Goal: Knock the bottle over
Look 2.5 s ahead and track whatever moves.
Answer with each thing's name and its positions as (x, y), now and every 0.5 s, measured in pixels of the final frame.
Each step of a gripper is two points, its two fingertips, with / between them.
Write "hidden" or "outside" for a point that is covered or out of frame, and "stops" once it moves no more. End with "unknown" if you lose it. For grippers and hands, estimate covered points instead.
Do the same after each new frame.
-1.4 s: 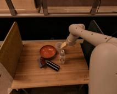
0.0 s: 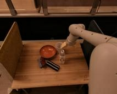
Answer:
small white plastic bottle: (62, 57) (62, 57) (62, 57) (62, 57) (62, 57) (57, 59)
robot's right gripper: (62, 49)/(72, 49) (63, 49)/(71, 49) (68, 47)/(70, 47) (69, 49)/(70, 49) (71, 56)/(71, 56) (67, 56)/(67, 56)

